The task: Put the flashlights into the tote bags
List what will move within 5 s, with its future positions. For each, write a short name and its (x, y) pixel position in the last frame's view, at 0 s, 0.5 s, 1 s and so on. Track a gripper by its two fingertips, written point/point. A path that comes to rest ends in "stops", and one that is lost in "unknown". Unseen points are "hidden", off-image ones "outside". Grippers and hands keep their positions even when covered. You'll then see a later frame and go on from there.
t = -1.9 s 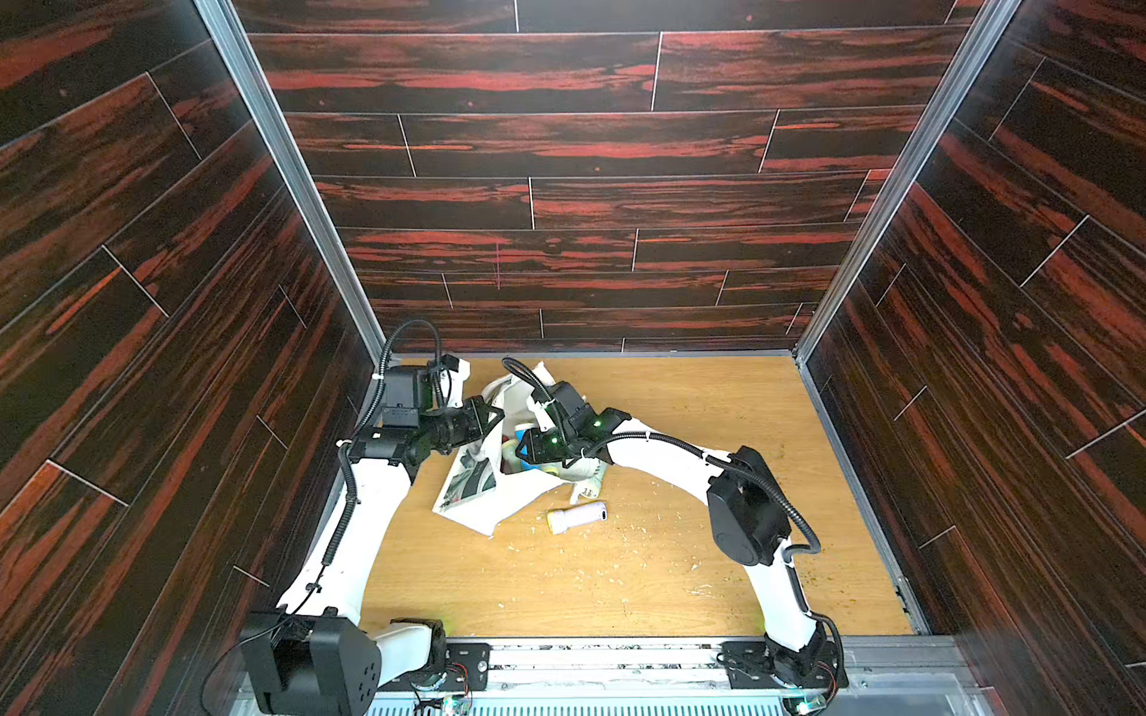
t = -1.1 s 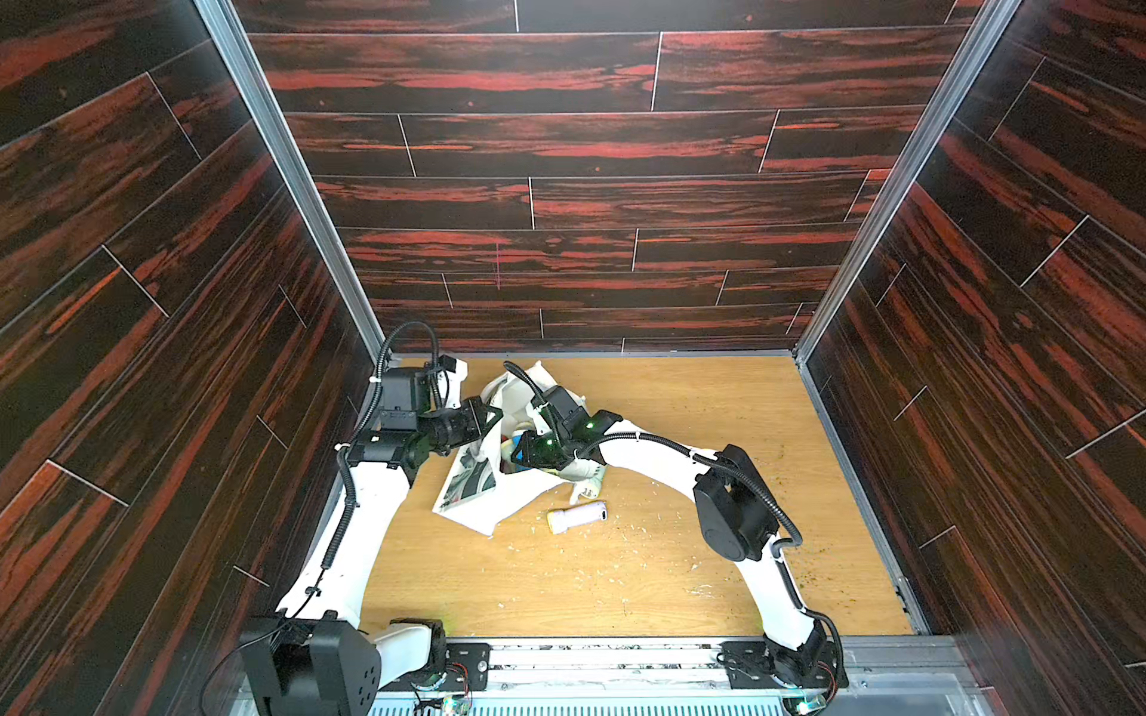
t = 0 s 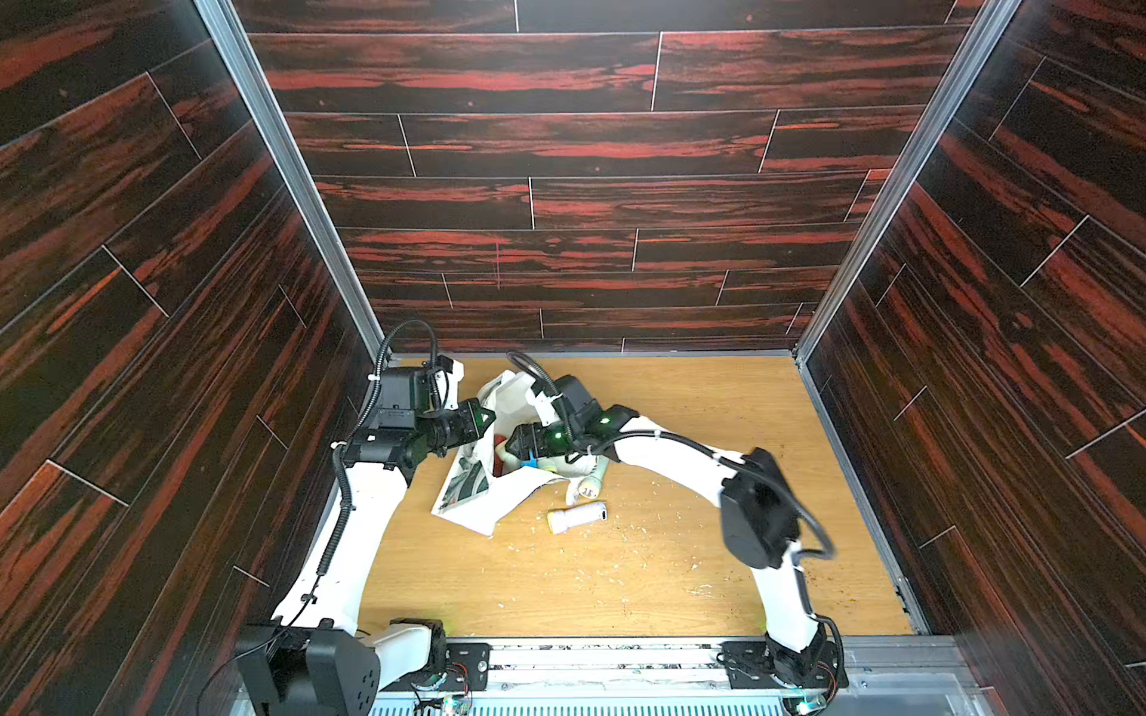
blue flashlight: (526, 453) (519, 448) (511, 447) (503, 446) (494, 446) (494, 446) (494, 446) (494, 446) (497, 446) (502, 446) (507, 449)
pale green flashlight: (595, 473) (595, 473) (595, 473) (595, 473) (595, 473) (595, 473) (595, 473) (603, 474) (613, 451) (611, 425) (589, 420)
red flashlight: (500, 456) (494, 450) (486, 451) (477, 454) (469, 456) (469, 456) (469, 456) (469, 456) (473, 458) hidden hidden
robot's left gripper: (492, 417)/(494, 416) (469, 418)/(471, 417) (450, 420)/(452, 419) (433, 427)/(435, 426) (433, 427)/(436, 426) (434, 427)/(436, 426) (435, 427)/(437, 426) (435, 427)/(437, 426) (447, 423)/(450, 422) (465, 417)/(467, 416) (479, 417)/(481, 416)
robot's right gripper: (508, 441)/(537, 437) (552, 418)/(586, 414) (595, 444)/(622, 447) (595, 446)/(621, 453) (586, 450)/(612, 458) (588, 459)/(611, 466) (588, 463)/(607, 468) (592, 465)/(606, 469) (613, 439)/(627, 445) (608, 416)/(622, 419) (590, 411)/(603, 411)

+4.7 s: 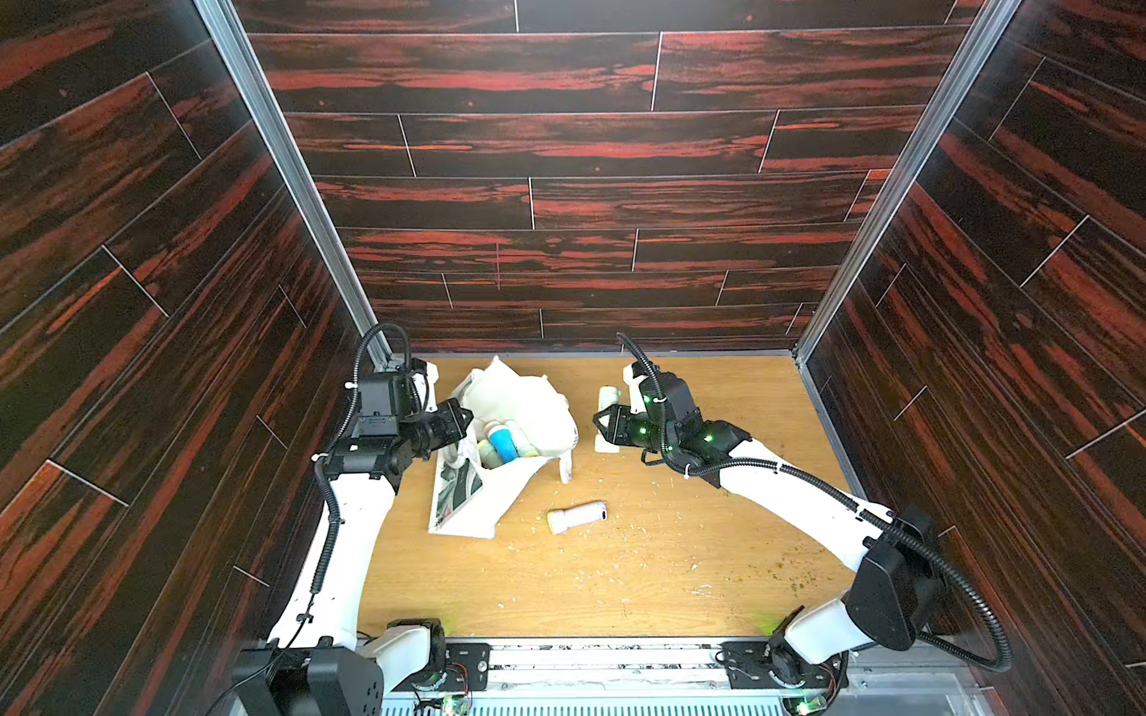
pale green flashlight: (607, 419) (577, 421) (547, 424) (521, 439) (514, 449) (510, 453) (507, 453) (508, 453) (518, 455) (516, 449) (513, 445)
robot's left gripper: (470, 416)/(472, 415) (483, 418)/(485, 417) (492, 419)/(494, 418) (495, 420)/(497, 419) (496, 420)/(498, 419) (495, 421)/(497, 420) (493, 420)/(495, 420) (493, 420)/(495, 420) (483, 421)/(485, 421) (464, 421)/(466, 420) (450, 421)/(453, 420)
robot's right gripper: (601, 414)/(615, 415) (584, 409)/(597, 406) (545, 418)/(556, 410) (516, 439)/(527, 429) (509, 452)/(521, 444) (507, 447)/(521, 445) (505, 447)/(519, 446) (501, 446)/(527, 444) (511, 425)/(545, 418) (551, 466)/(578, 439) (562, 506)/(576, 470)

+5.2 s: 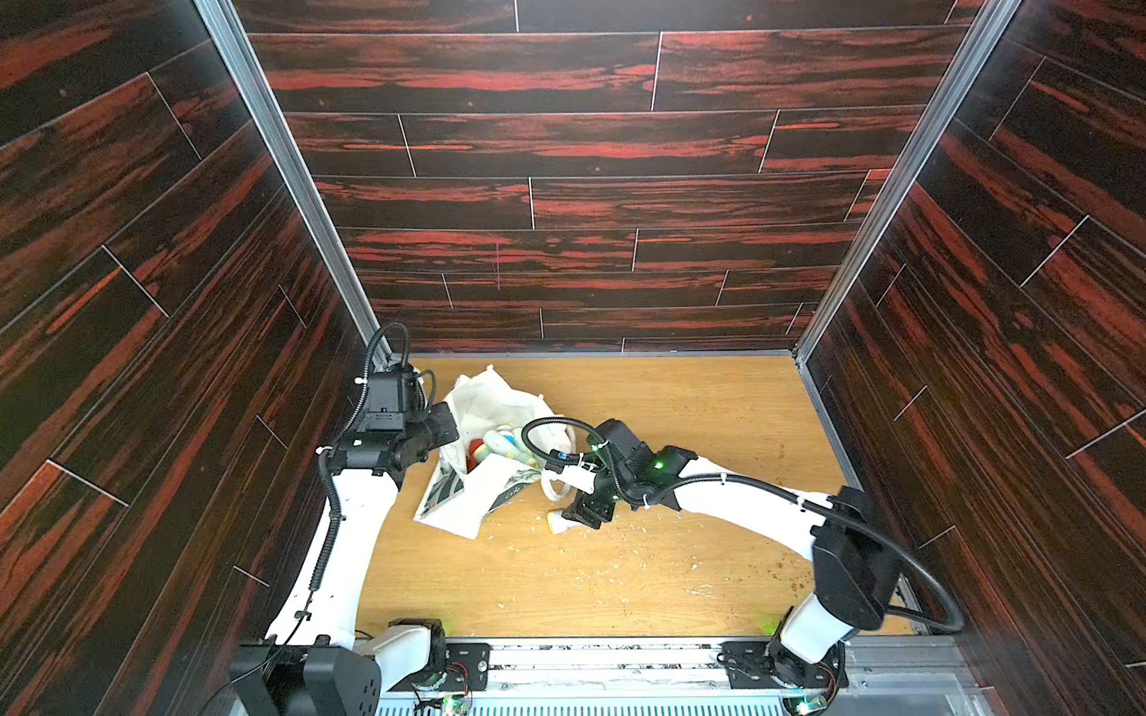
blue flashlight: (500, 444) (500, 440) (500, 440) (500, 440) (500, 441) (500, 445) (502, 456) (516, 464) stops
pale green flashlight: (512, 444) (514, 442) (514, 442) (514, 442) (512, 443) (511, 445) (516, 450) (532, 461) (544, 471) stops
pale lavender flashlight: (577, 517) (577, 517) (577, 521) (577, 518) (573, 514) (571, 502) (574, 462) (565, 430) (544, 440) (529, 445) (520, 449)
robot's left gripper: (442, 423)/(444, 422) (430, 427)/(432, 426) (430, 427)/(432, 426) (430, 427)/(432, 426) (430, 428)/(433, 427) (439, 424)/(441, 423) (468, 415)/(470, 415) (497, 419)/(499, 419) stops
robot's right gripper: (565, 511)/(576, 477) (573, 526)/(582, 495) (575, 526)/(583, 499) (572, 523)/(579, 500) (574, 519)/(579, 504) (573, 516)/(581, 498) (574, 468)/(587, 454) (557, 431)/(571, 420) (528, 453)/(542, 445) (523, 448)/(539, 445) (508, 446)/(522, 445)

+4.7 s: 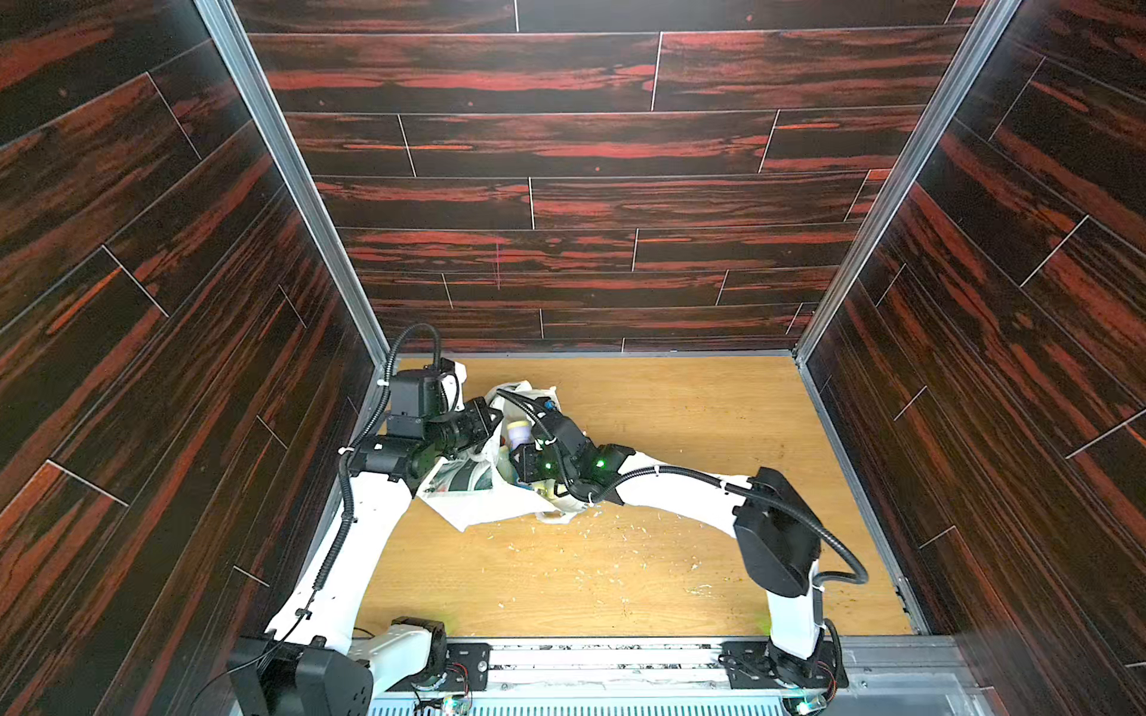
white printed tote bag: (503, 462) (503, 460) (499, 460) (497, 460) (492, 459) (489, 458) (489, 458) (493, 456) (503, 453) (539, 435) (571, 419)
blue flashlight: (518, 465) (514, 465) hidden hidden hidden (507, 456) (507, 456) (510, 455) (517, 451) (547, 434) (573, 421)
pale green flashlight: (543, 473) (541, 473) (541, 471) (541, 470) (541, 464) (541, 460) (541, 460) (544, 457) (552, 450) (582, 424) (606, 406)
pale lavender flashlight: (523, 447) (518, 451) (511, 455) (518, 458) (521, 456) (523, 455) (523, 455) (526, 452) (533, 446) (563, 427) (588, 413)
robot's left gripper: (501, 415)/(503, 415) (496, 415)/(498, 415) (485, 419)/(487, 419) (476, 422)/(478, 421) (455, 421)/(457, 420) (444, 422)/(447, 420) (444, 421)/(446, 420) (444, 422)/(446, 420) (447, 420)/(449, 419) (479, 408)/(482, 407) (521, 391)/(523, 390)
robot's right gripper: (514, 450)/(528, 448) (507, 448)/(522, 447) (502, 451)/(524, 449) (497, 454)/(533, 447) (515, 436)/(554, 425) (570, 463)/(598, 464) (562, 464)/(581, 468) (559, 466)/(564, 467) (567, 460)/(567, 460) (605, 410)/(605, 411) (641, 393)/(641, 393)

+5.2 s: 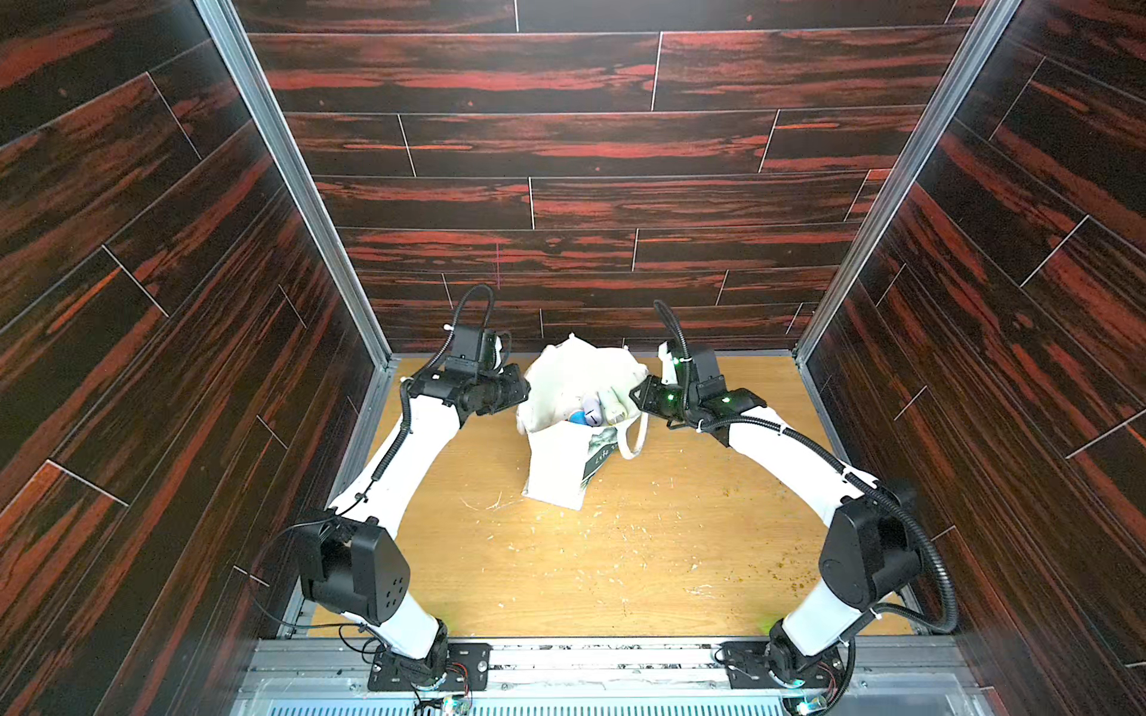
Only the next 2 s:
robot's left gripper: (514, 393)/(528, 387) (435, 389)/(480, 369) (387, 462)/(436, 445) (396, 470)/(440, 454) (400, 460)/(443, 444)
robot's right gripper: (638, 388)/(645, 390) (659, 360)/(698, 371) (748, 432)/(791, 451) (758, 448)/(801, 463) (754, 444)/(797, 455)

